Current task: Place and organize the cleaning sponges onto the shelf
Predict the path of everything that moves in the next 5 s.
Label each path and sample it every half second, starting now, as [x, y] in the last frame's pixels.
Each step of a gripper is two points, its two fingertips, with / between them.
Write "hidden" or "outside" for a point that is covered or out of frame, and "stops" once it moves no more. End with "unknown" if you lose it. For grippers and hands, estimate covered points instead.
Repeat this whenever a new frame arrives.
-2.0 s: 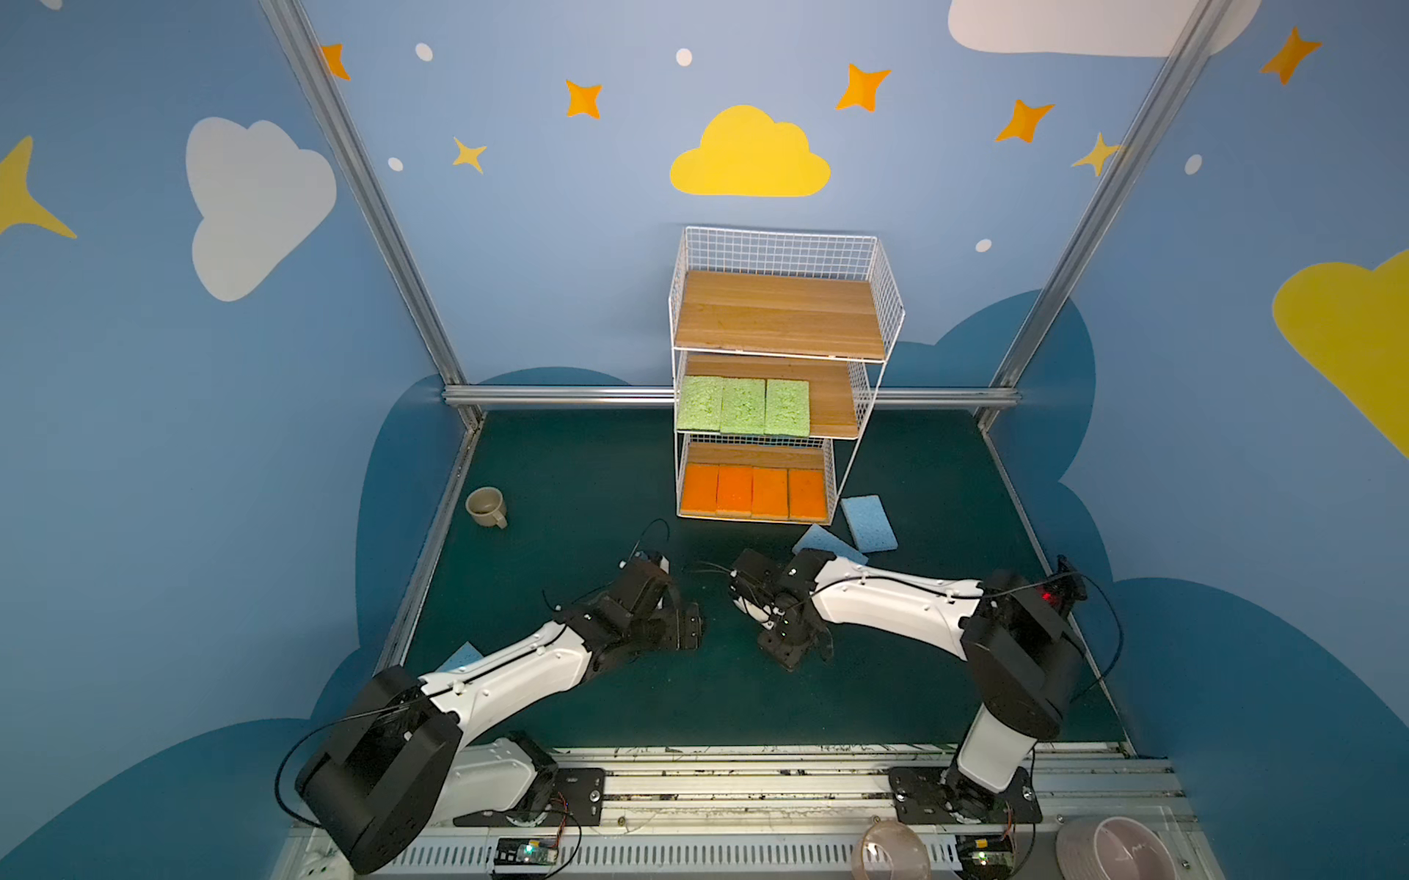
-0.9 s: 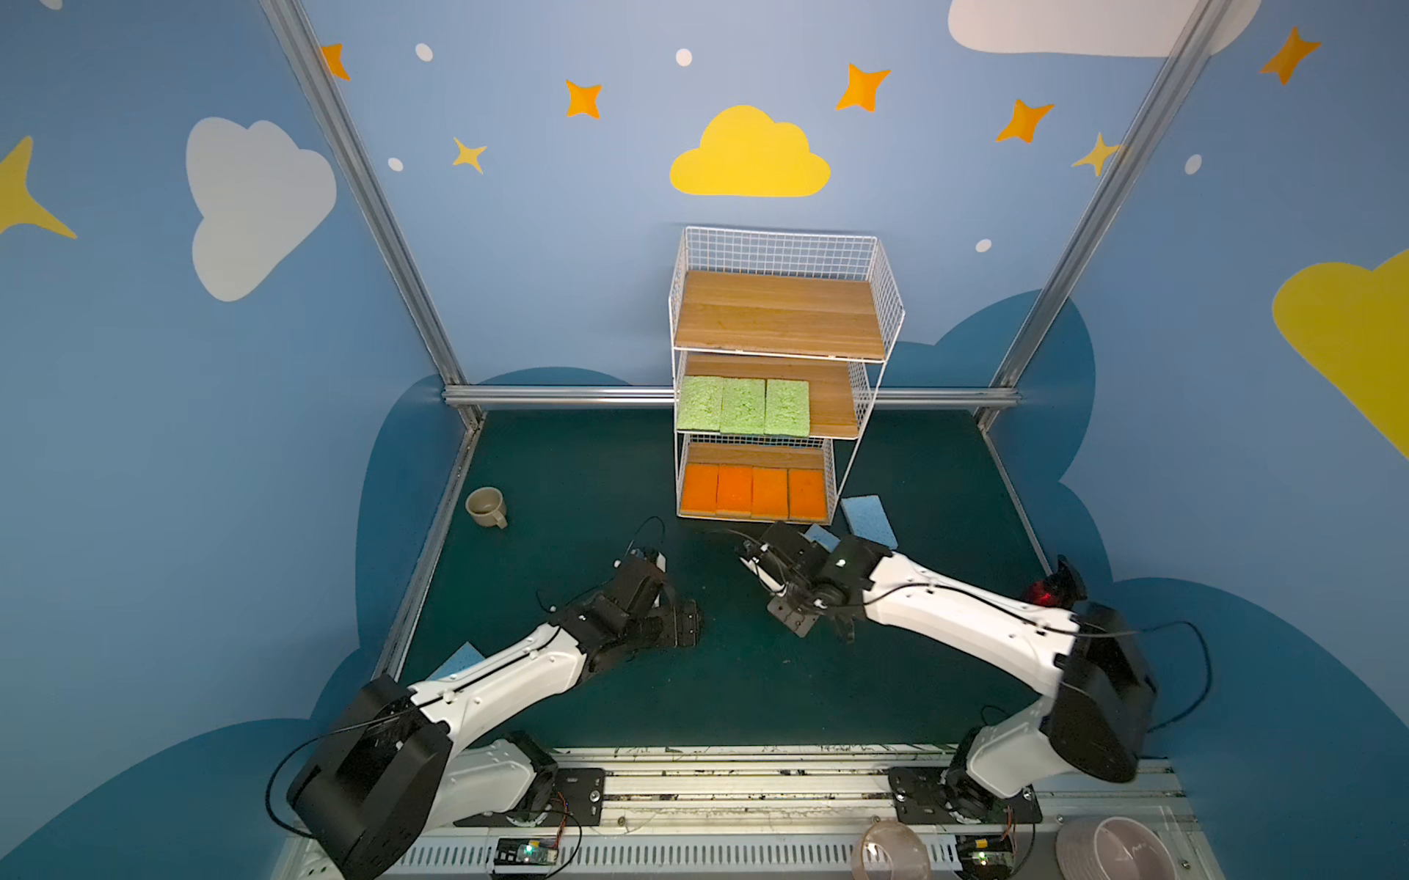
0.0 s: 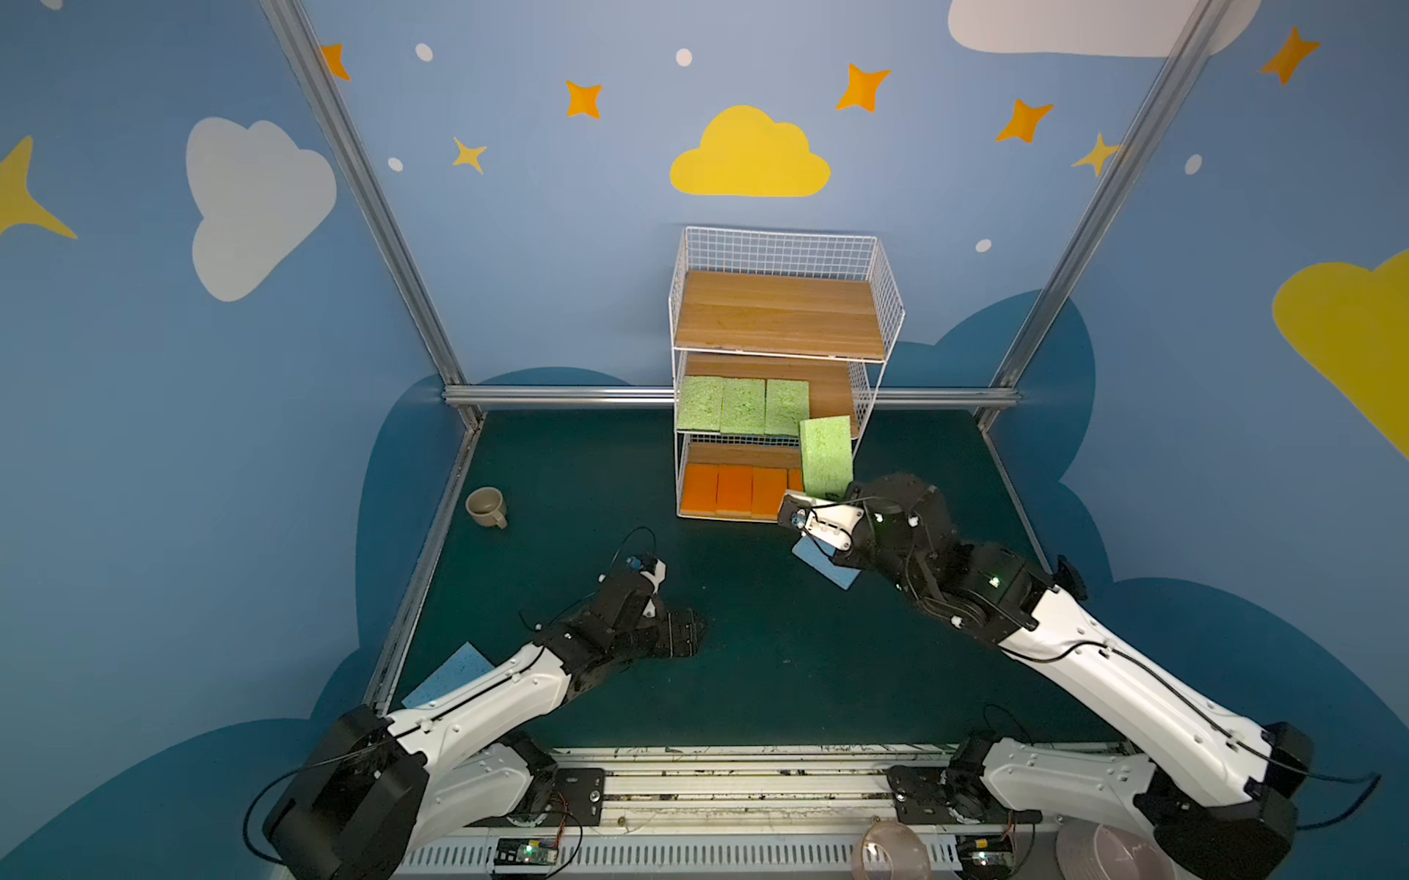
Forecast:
green sponge: [826, 458] [830, 436] [834, 414] [839, 392] stops
left gripper: [702, 642]/[702, 618] [702, 644]/[702, 620] [701, 645]/[701, 621] [700, 647]/[700, 623] [691, 639]/[692, 613] [687, 635]/[689, 607] [687, 632]/[689, 605] [692, 620]/[696, 593] stops
right gripper: [823, 491]/[828, 508] [827, 466]/[831, 483] [831, 441]/[834, 457] [834, 416]/[837, 431] [834, 411]/[837, 426] [833, 411]/[836, 429] [829, 416]/[833, 440] [866, 441]/[877, 471] [884, 528]/[897, 554] [879, 538]/[898, 568] [856, 555]/[865, 576]

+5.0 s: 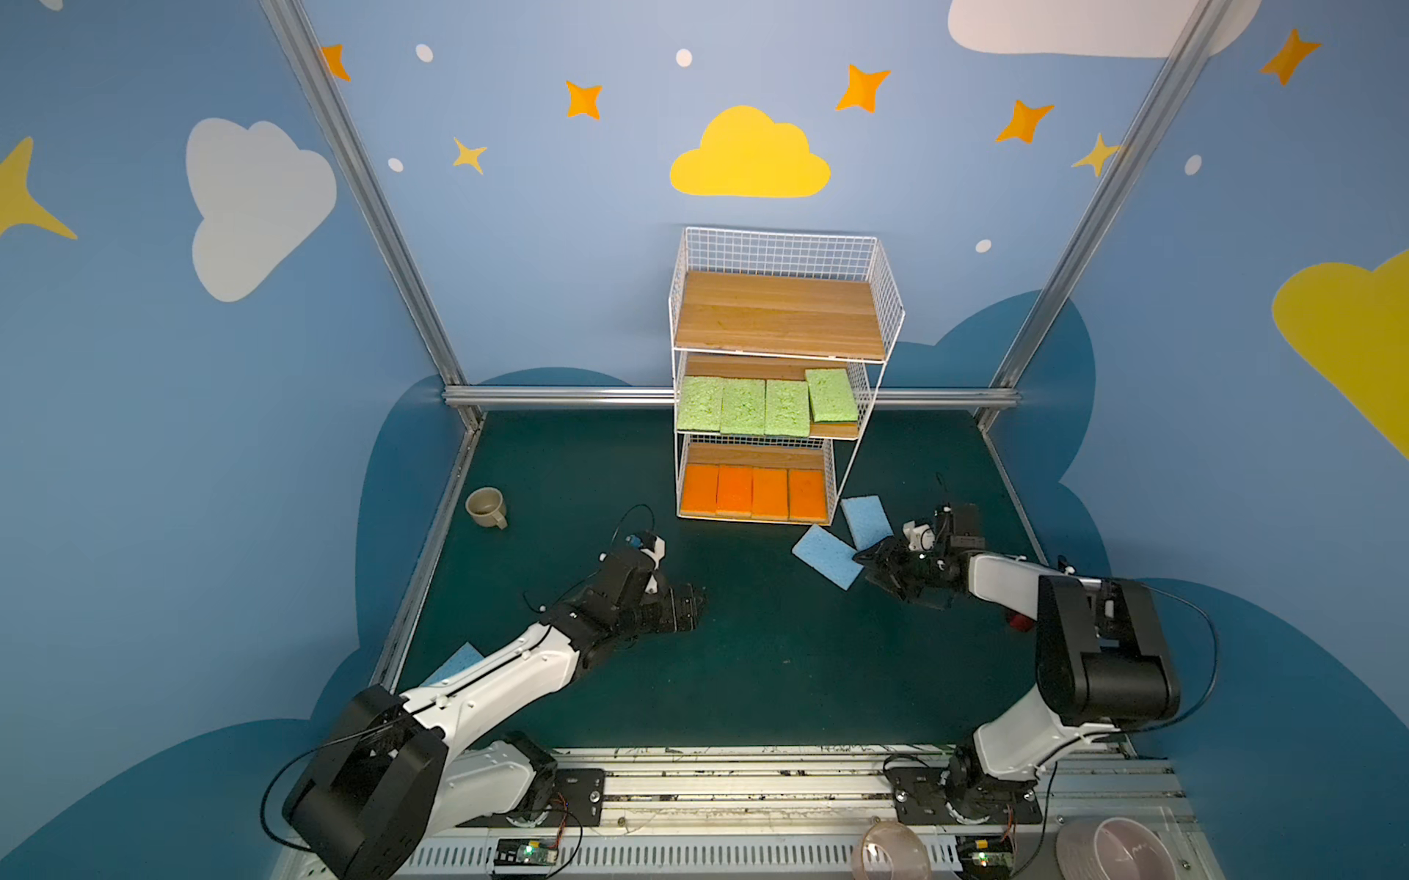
blue sponge: [830, 554] [828, 552] [805, 573] [768, 614] [752, 633] stops
left gripper: [698, 620]/[702, 592] [694, 625]/[698, 596] [687, 627]/[691, 599] [672, 647]/[673, 618] [683, 664]/[684, 635] [711, 663]/[716, 633] [722, 652]/[727, 623] [716, 634]/[719, 607] [695, 650]/[696, 621] [678, 654]/[679, 627] [669, 654]/[670, 628]
right gripper: [856, 554]/[865, 576] [856, 563]/[861, 576] [836, 574]/[843, 585] [800, 604]/[810, 615] [797, 606]/[799, 621] [797, 602]/[799, 616] [788, 607]/[791, 622] [771, 619]/[777, 636] [750, 638]/[771, 661] [746, 655]/[772, 668] [743, 661]/[772, 670]

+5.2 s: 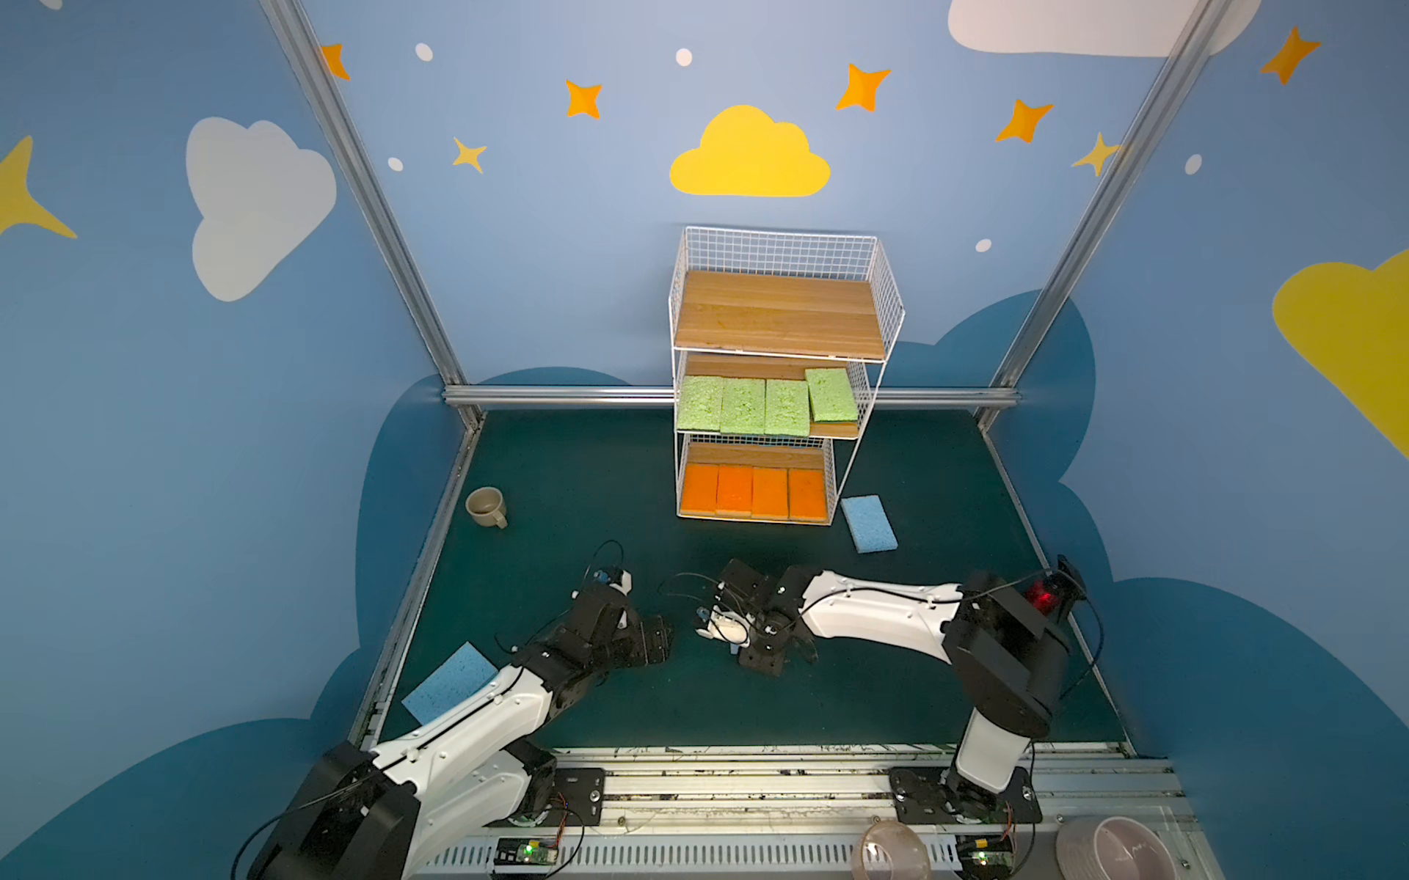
blue sponge: [755, 623] [755, 620] [750, 507] [746, 394] [739, 302] [729, 295] [727, 299] [722, 315] stops
left gripper: [669, 653]/[669, 627] [667, 649]/[667, 623] [670, 639]/[672, 612] [673, 629]/[676, 601] [676, 620]/[680, 591] [679, 618]/[681, 589] [680, 616]/[683, 588] [680, 618]/[683, 590] [682, 618]/[684, 590] [674, 614]/[675, 586] [613, 614]/[622, 590]
right gripper: [742, 660]/[771, 669] [744, 658]/[768, 667] [743, 546]/[760, 561] [743, 435]/[753, 456] [740, 344]/[745, 370] [729, 337]/[735, 363] [717, 338]/[726, 365] [706, 344]/[722, 375] [698, 355]/[723, 387] [729, 367]/[761, 407] [774, 451]/[807, 494]

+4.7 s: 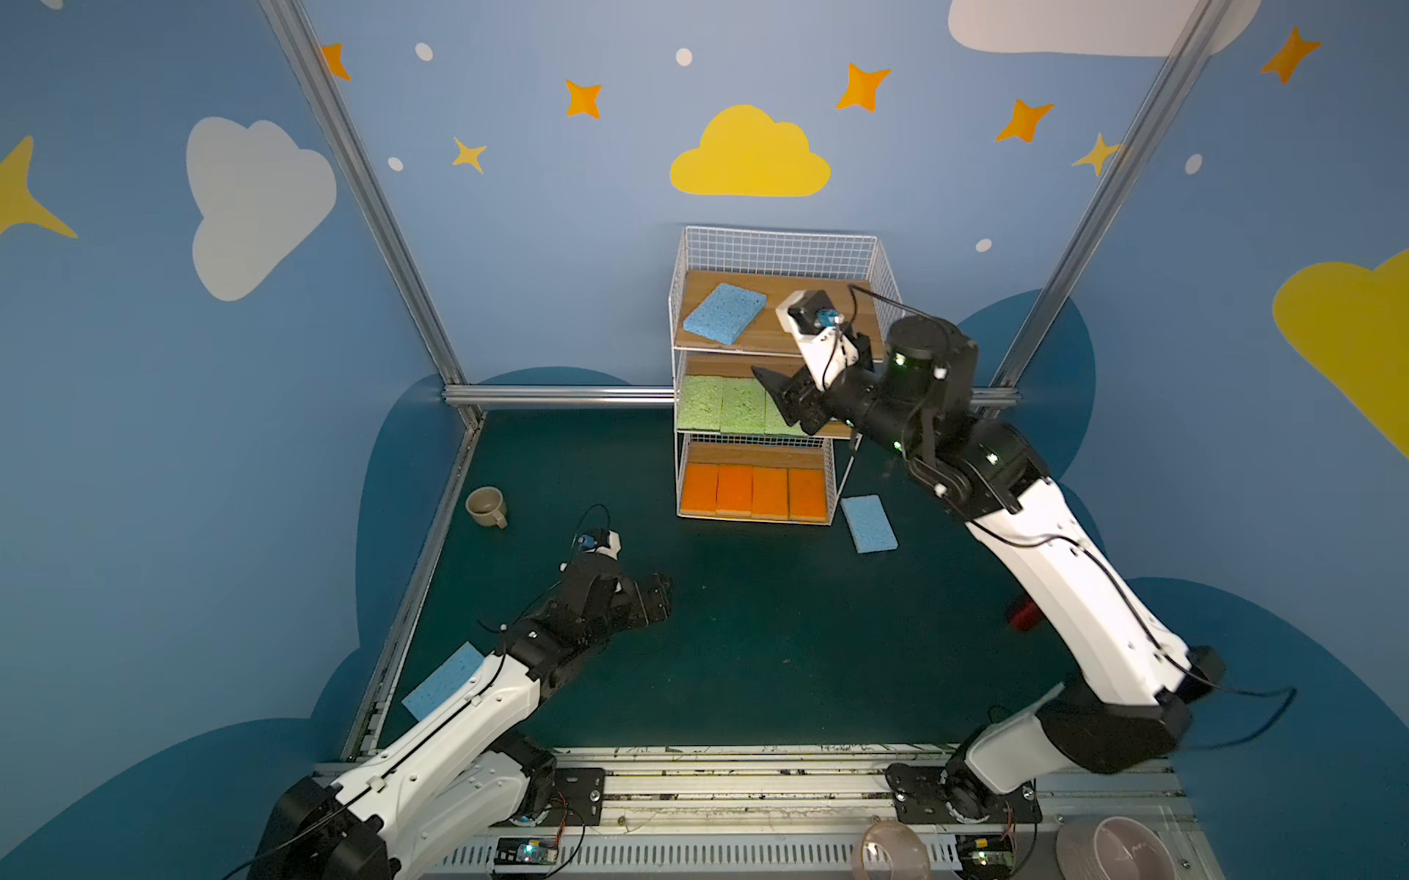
blue sponge: [449, 684] [449, 684] [449, 684] hidden [493, 638] [605, 602] [755, 609] [754, 608] [757, 601] stops
left gripper: [667, 612]/[667, 583] [577, 616]/[592, 594] [523, 644]/[542, 613] [501, 656]/[522, 621] [513, 643]/[536, 613] [621, 620]/[638, 588] [746, 640]/[761, 611] [726, 637]/[738, 607] [722, 616]/[731, 585] [722, 609]/[728, 578] [711, 624]/[714, 593]
right gripper: [755, 370]/[788, 416] [786, 506]/[819, 546] [769, 564]/[799, 596] [763, 591]/[791, 619] [765, 593]/[794, 621] [810, 583]/[830, 611] [850, 595]/[865, 623] [832, 604]/[848, 627] [824, 605]/[839, 627] [802, 628]/[823, 652] [776, 639]/[802, 661]

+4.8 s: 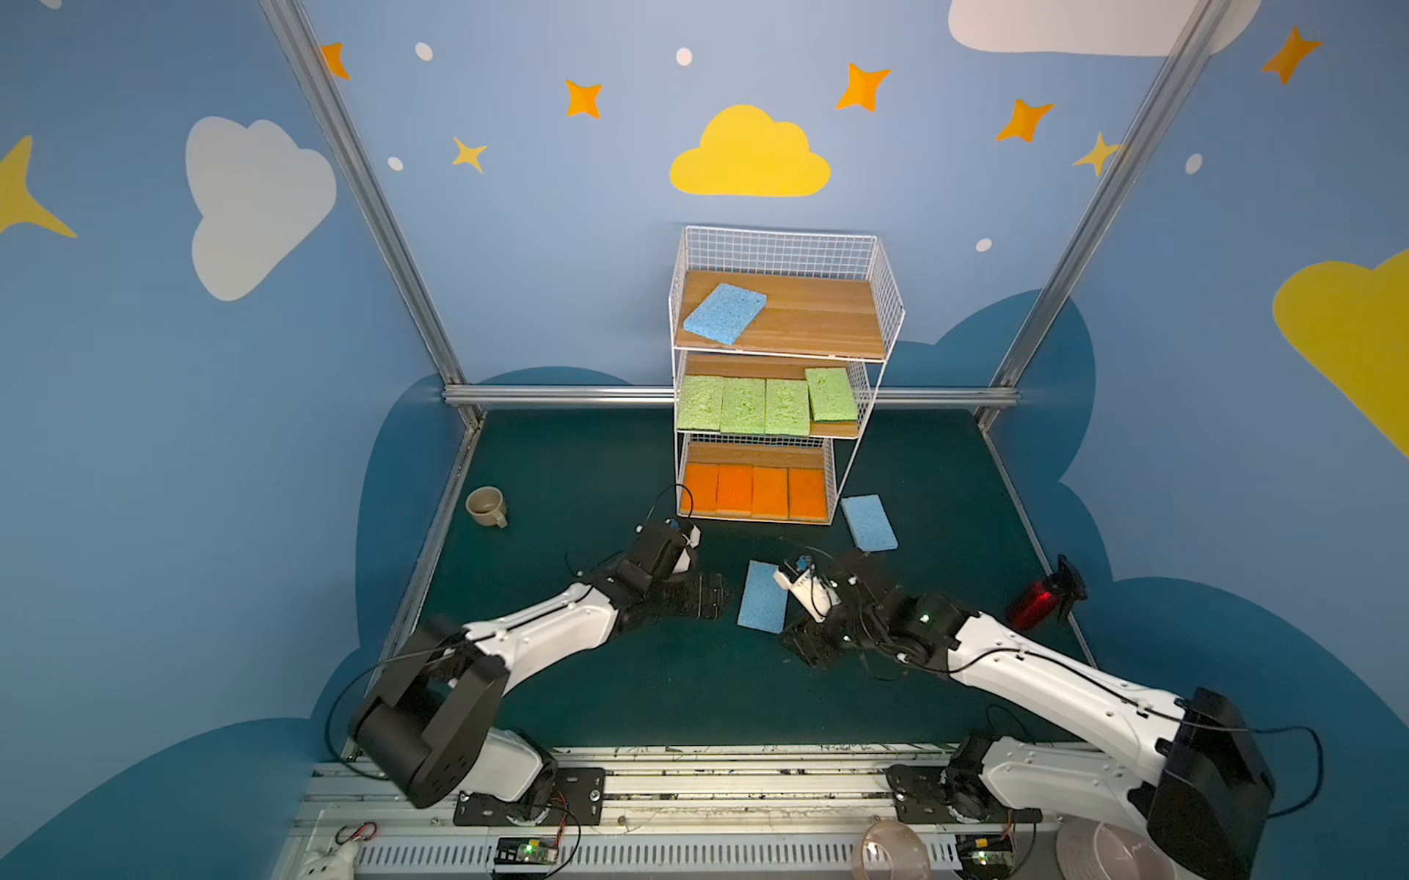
blue sponge: [764, 596] hidden hidden hidden hidden [762, 446] [788, 333] [789, 307] [790, 321] stops
left gripper: [722, 612]/[726, 581] [687, 648]/[690, 619] [668, 666]/[670, 637] [659, 672]/[662, 643] [663, 656]/[667, 626] [661, 616]/[666, 580] [656, 585]/[663, 549] stops
right gripper: [784, 638]/[810, 662] [759, 641]/[787, 659] [746, 637]/[774, 652] [741, 630]/[769, 643] [748, 594]/[766, 608] [762, 485]/[768, 503] [784, 378]/[789, 399] [781, 350]/[788, 373] [776, 351]/[786, 377] stops

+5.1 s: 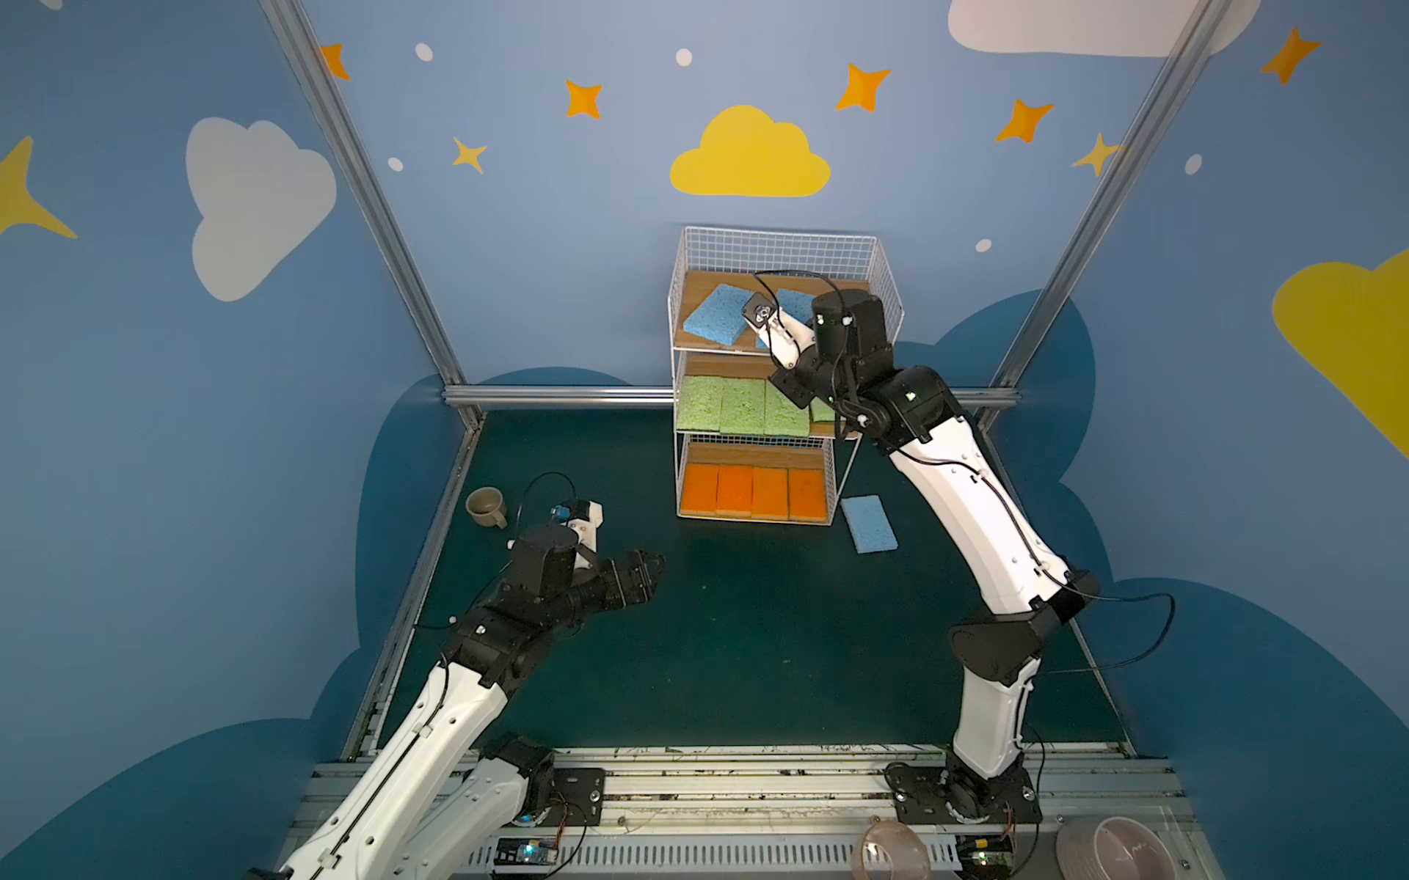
right gripper: [773, 359]/[788, 387] [765, 370]/[784, 398] [755, 376]/[780, 406] [746, 371]/[780, 408] [756, 365]/[787, 401] [768, 354]/[792, 389] [780, 344]/[798, 377] [784, 336]/[798, 366] [778, 336]/[787, 363] [802, 337]/[805, 365] [798, 327]/[808, 361]

